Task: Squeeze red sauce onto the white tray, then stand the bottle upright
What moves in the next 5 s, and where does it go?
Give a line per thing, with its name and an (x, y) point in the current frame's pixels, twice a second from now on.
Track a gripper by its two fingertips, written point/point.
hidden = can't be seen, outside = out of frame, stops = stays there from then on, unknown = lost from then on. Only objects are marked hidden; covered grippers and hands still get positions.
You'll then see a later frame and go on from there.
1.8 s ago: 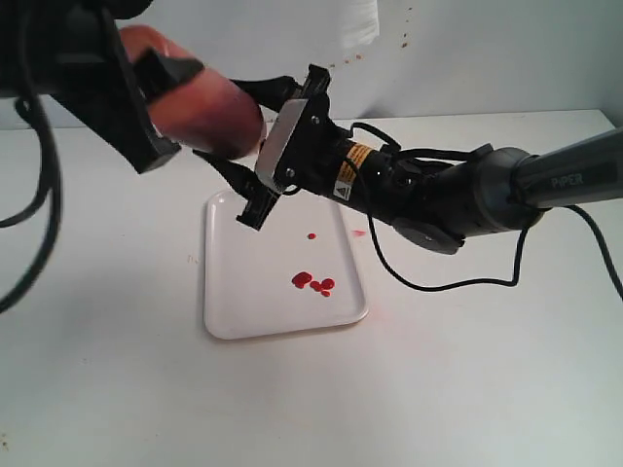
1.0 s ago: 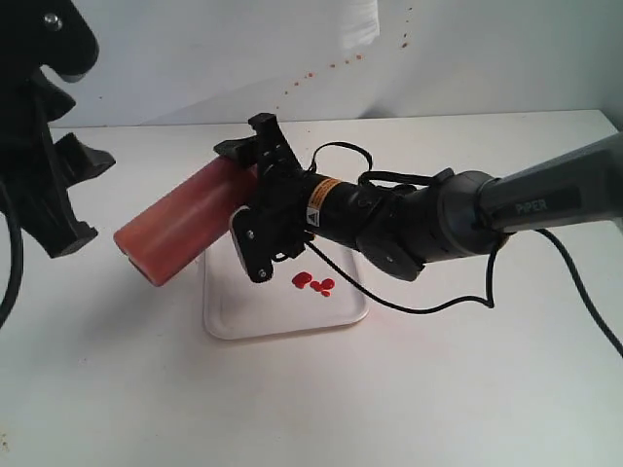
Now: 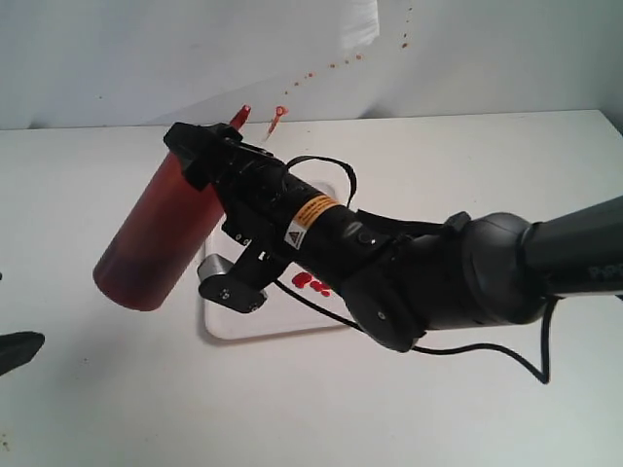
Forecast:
red sauce squeeze bottle: (167, 224) (99, 248) (106, 253) (122, 261) (126, 254) (130, 236) (110, 245) (74, 257) (97, 286) (158, 321) (161, 318)
robot's left gripper: outside/(37, 350) (34, 282)/(101, 372) (101, 274)/(164, 346) (126, 283)/(181, 342) (133, 274)/(186, 330) (142, 242)/(198, 295) (142, 253)/(198, 302) (82, 267)/(145, 303) (125, 272)/(184, 304) (164, 329)/(215, 359) (166, 324)/(218, 354)
robot's right gripper: (215, 166)/(172, 130) (147, 161)/(86, 119) (137, 173)/(68, 128) (152, 188)/(88, 143) (151, 177)/(80, 88) (170, 93)/outside outside (308, 7)/(400, 3) (285, 166)/(338, 150) (273, 187)/(287, 180) (223, 274)/(296, 226)

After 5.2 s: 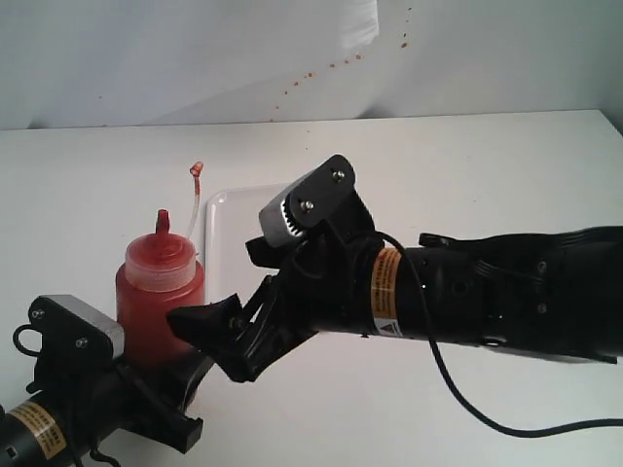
red sauce squeeze bottle: (162, 317) (164, 317) (156, 318) (159, 333) (152, 349) (153, 352) (156, 351) stops
robot's left gripper: (166, 324)/(218, 354) (167, 325)/(218, 354) (162, 323)/(215, 351) (164, 330)/(216, 359) (145, 324)/(223, 369) (116, 326)/(196, 386) (104, 324)/(178, 418) outside/(70, 378) outside/(34, 351) outside outside
robot's right gripper: (174, 316)/(247, 250) (153, 342)/(223, 279) (98, 323)/(171, 256) (110, 346)/(157, 287) (118, 367)/(156, 300) (116, 369)/(153, 300) (117, 371)/(153, 302) (101, 377)/(159, 276) (23, 253)/(118, 132) outside outside

